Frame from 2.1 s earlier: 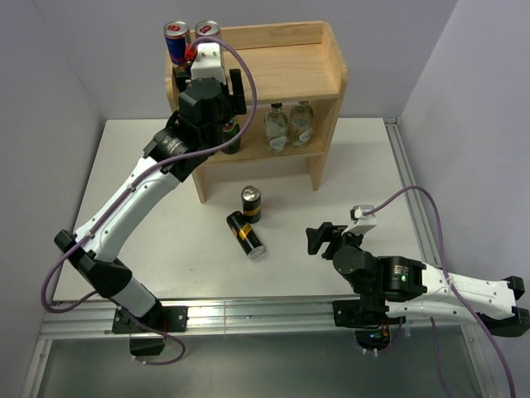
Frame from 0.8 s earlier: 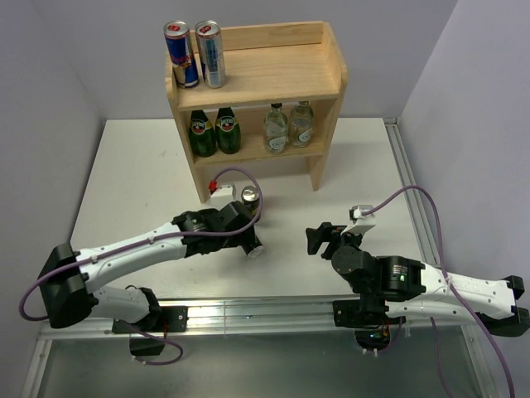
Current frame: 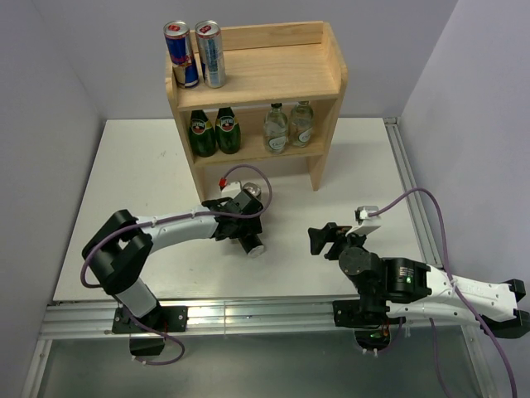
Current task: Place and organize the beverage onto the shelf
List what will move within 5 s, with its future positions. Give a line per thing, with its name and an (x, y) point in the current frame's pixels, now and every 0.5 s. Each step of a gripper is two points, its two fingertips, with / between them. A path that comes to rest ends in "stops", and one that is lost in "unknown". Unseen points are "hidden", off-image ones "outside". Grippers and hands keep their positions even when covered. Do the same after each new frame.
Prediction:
black can with yellow band: (245, 235) (242, 235) (234, 240) (232, 240) (232, 233) (235, 215) (248, 127) (266, 43) (281, 37) (280, 48) (275, 52)
robot's left gripper: (228, 234)/(254, 229) (231, 232)/(249, 228) (224, 238)/(241, 234) (221, 242)/(241, 237) (219, 241)/(237, 238) (225, 212)/(247, 210) (241, 110)/(268, 114) (253, 35)/(282, 39) (272, 29)/(298, 33) (271, 43)/(295, 47) (265, 46)/(290, 49)

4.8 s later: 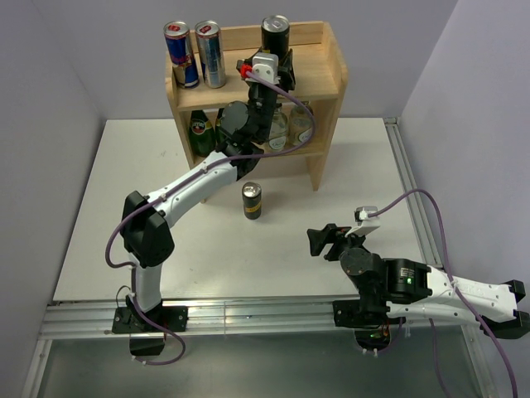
black can with yellow band: (252, 201) (252, 201) (252, 201) (252, 201) (252, 201) (252, 201) (252, 201) (252, 201) (254, 197) (264, 200) (296, 176)
robot's left gripper: (266, 46)/(290, 49) (259, 47)/(296, 52) (261, 50)/(299, 56) (261, 64)/(301, 70) (227, 93)/(269, 96) (184, 170)/(219, 172) (176, 207)/(208, 207) (178, 218)/(208, 218) stops
robot's right gripper: (308, 230)/(332, 229) (308, 230)/(332, 229) (308, 230)/(332, 229) (308, 230)/(332, 229) (304, 232)/(328, 230) (255, 230)/(282, 222) (239, 218)/(265, 212) (241, 205)/(266, 201) (243, 200)/(262, 197) (258, 208)/(275, 206) (274, 174)/(296, 173)

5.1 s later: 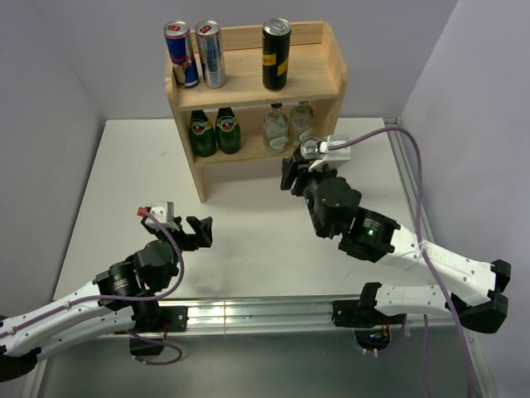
black can with yellow band: (307, 166) (342, 108) (331, 74) (319, 59) (316, 56) (312, 55) (312, 46) stops
robot's right gripper: (286, 158)/(310, 157) (322, 98)/(350, 101) (312, 67)/(339, 69) (305, 62)/(330, 65) (302, 58)/(326, 61) (296, 59)/(328, 63) (295, 63)/(327, 67) (298, 75)/(330, 79) (306, 107)/(338, 112) (372, 165)/(392, 153) (370, 176)/(390, 164)

